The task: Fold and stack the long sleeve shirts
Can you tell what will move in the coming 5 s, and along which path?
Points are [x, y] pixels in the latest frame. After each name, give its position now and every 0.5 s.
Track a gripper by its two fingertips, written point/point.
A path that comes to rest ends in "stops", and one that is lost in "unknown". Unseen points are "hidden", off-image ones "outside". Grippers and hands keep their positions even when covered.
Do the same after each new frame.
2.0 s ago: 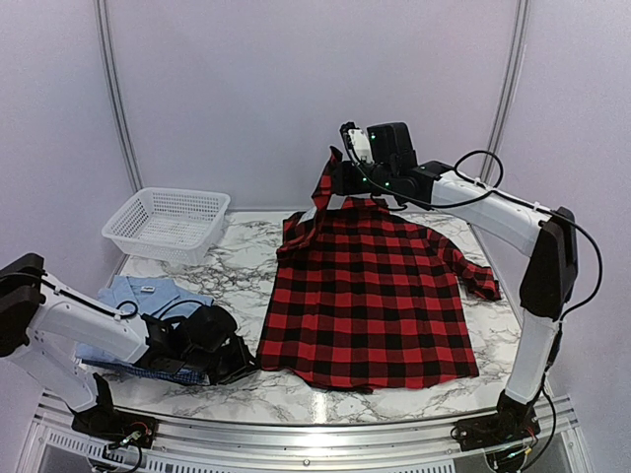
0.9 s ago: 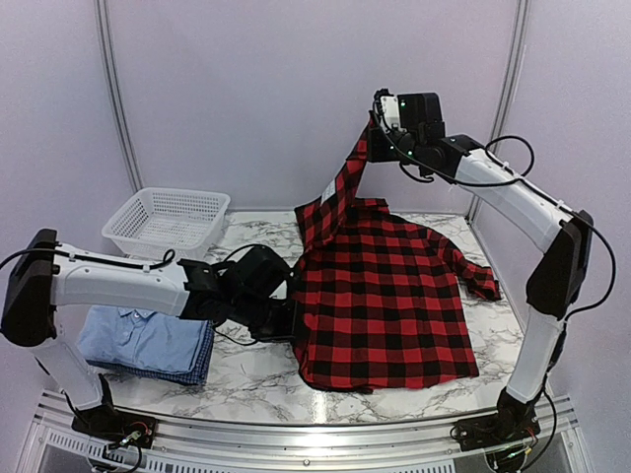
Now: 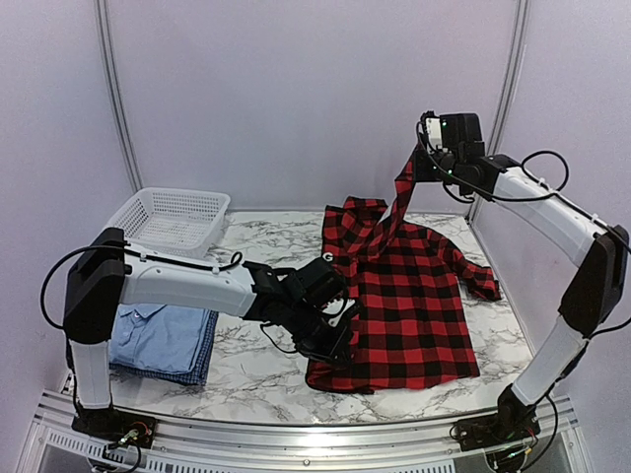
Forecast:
red and black plaid shirt: [394, 297] [394, 297] [393, 302] [392, 304] [392, 304] [392, 304] [392, 304] [392, 304] [370, 320] [358, 328] [358, 328]
robot's left gripper: [350, 366]/[350, 366] [346, 364]/[359, 367] [300, 318]/[312, 315] [291, 317]/[302, 314] [289, 319]/[300, 316] [289, 336]/[301, 332] [301, 366]/[312, 364] [314, 378]/[314, 378] [264, 394]/[264, 394] [241, 390]/[252, 388] [256, 328]/[268, 326]
robot's right gripper: [418, 163]/[418, 163] [406, 172]/[406, 172] [358, 236]/[358, 236] [351, 290]/[351, 290] [354, 312]/[355, 310] [342, 319]/[354, 306] [359, 284]/[374, 279] [370, 271]/[384, 268] [359, 249]/[372, 248] [333, 231]/[333, 231] [335, 238]/[335, 238]

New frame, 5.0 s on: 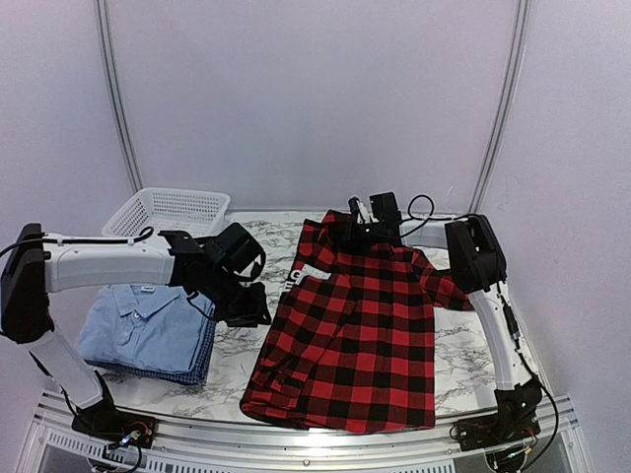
red and black plaid shirt: [358, 328] [358, 328] [358, 328] [358, 328] [358, 328] [358, 328] [358, 328] [358, 328] [357, 327] [350, 320] [344, 314]
robot's left gripper: [258, 325]/[270, 323] [273, 333]/[283, 332] [278, 331]/[288, 330] [286, 320]/[295, 319] [295, 294]/[304, 293] [314, 248]/[321, 245] [312, 241]/[315, 238] [287, 231]/[289, 228] [294, 236]/[301, 230] [302, 239]/[303, 239] [277, 233]/[277, 233]
robot's right gripper: [334, 238]/[334, 238] [324, 227]/[324, 227] [328, 223]/[328, 223] [337, 197]/[337, 197] [358, 228]/[358, 228] [357, 226]/[357, 227] [365, 204]/[365, 204] [404, 235]/[408, 237] [412, 250]/[418, 252] [414, 248]/[420, 250] [422, 244]/[427, 246]

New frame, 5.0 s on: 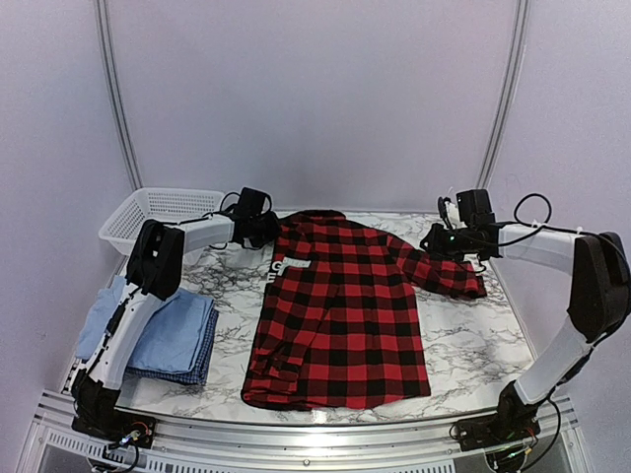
robot's left gripper: [276, 233]/[276, 233] [268, 231]/[281, 223] [270, 193]/[289, 181] [272, 195]/[292, 183] [270, 200]/[290, 187] [270, 209]/[290, 194] [290, 249]/[308, 232] [315, 264]/[331, 244] [323, 261]/[335, 245] [328, 263]/[332, 259] [330, 250]/[330, 250]
robot's right gripper: [422, 244]/[427, 246] [463, 255]/[473, 260] [472, 271]/[480, 276] [468, 280]/[475, 283] [480, 268]/[480, 268] [468, 200]/[468, 200] [357, 232]/[357, 232] [334, 255]/[334, 255] [328, 262]/[328, 262] [328, 265]/[328, 265] [340, 267]/[350, 265]

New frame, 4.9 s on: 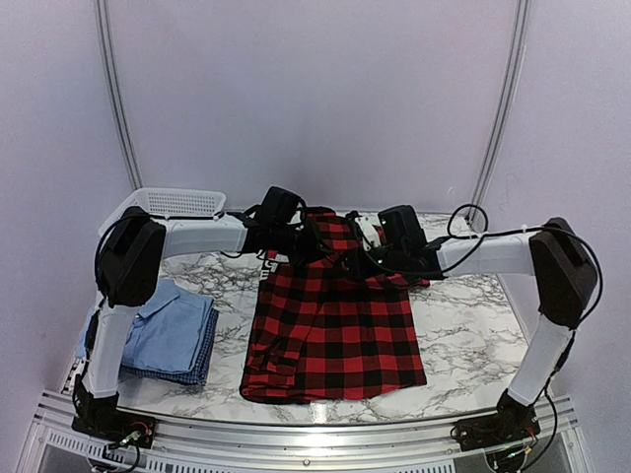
red and black plaid shirt: [333, 310] [331, 309] [331, 309] [331, 309] [330, 305] [325, 303] [317, 304] [310, 305] stops
robot's left gripper: [331, 253]/[331, 253] [324, 227]/[324, 227] [321, 212]/[321, 212] [321, 209]/[321, 209] [317, 198]/[317, 198] [280, 145]/[280, 145] [240, 139]/[240, 139] [228, 128]/[228, 128] [232, 138]/[232, 138] stops
robot's right gripper: [333, 266]/[343, 264] [389, 319]/[402, 318] [412, 368]/[426, 368] [417, 380]/[427, 380] [424, 373]/[424, 373] [410, 358]/[410, 358] [377, 357]/[377, 357] [341, 360]/[341, 360] [327, 357]/[338, 353] [353, 374]/[367, 365] [358, 374]/[370, 365]

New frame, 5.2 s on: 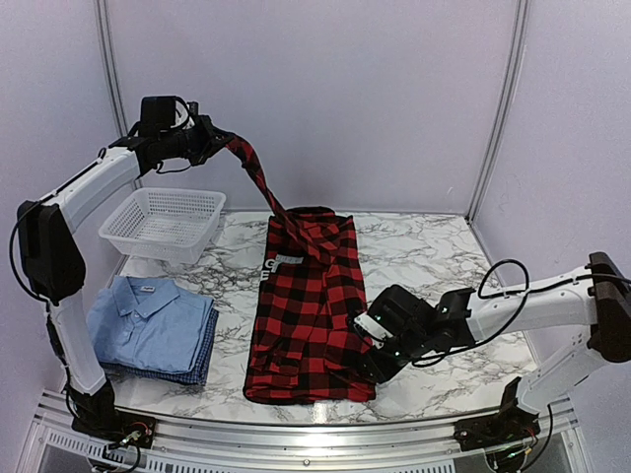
robot's left gripper: [231, 138]/[231, 138] [231, 138]/[231, 138] [231, 138]/[231, 138] [231, 138]/[231, 138] [232, 139]/[232, 139] [233, 139]/[233, 139] [233, 140]/[233, 140] [234, 138]/[234, 138] [237, 113]/[237, 113] [240, 118]/[240, 118] [242, 122]/[242, 122]
robot's right gripper: [359, 374]/[371, 365] [366, 376]/[366, 375] [352, 340]/[352, 340] [344, 383]/[347, 382] [333, 372]/[342, 365] [314, 366]/[326, 358] [310, 377]/[319, 371] [319, 367]/[319, 367] [338, 364]/[338, 364] [321, 357]/[321, 357] [312, 361]/[312, 361]

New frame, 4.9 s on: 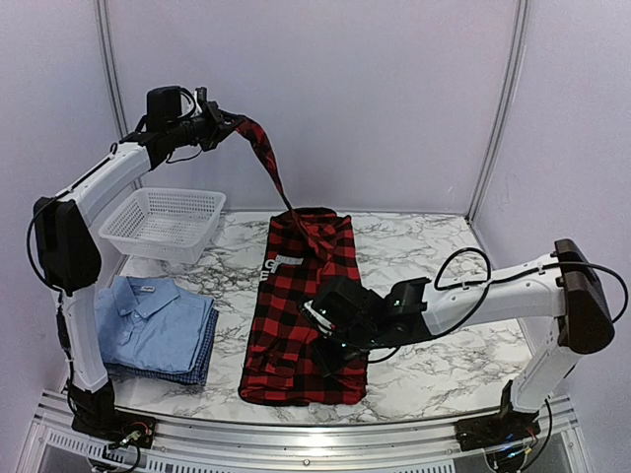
robot's left gripper: [241, 121]/[241, 121] [253, 130]/[253, 130] [284, 174]/[284, 174] [323, 248]/[323, 248] [325, 305]/[325, 305] [328, 326]/[328, 326] [339, 334]/[339, 334] [338, 339]/[338, 339] [339, 343]/[342, 343] [322, 327]/[336, 327] [309, 259]/[315, 257]
robot's right gripper: [313, 359]/[313, 359] [309, 371]/[311, 370] [332, 317]/[347, 313] [369, 272]/[383, 274] [363, 274]/[377, 276] [362, 276]/[376, 278] [362, 275]/[375, 277] [362, 275]/[375, 278] [362, 275]/[375, 278] [357, 276]/[370, 278] [327, 258]/[329, 258]

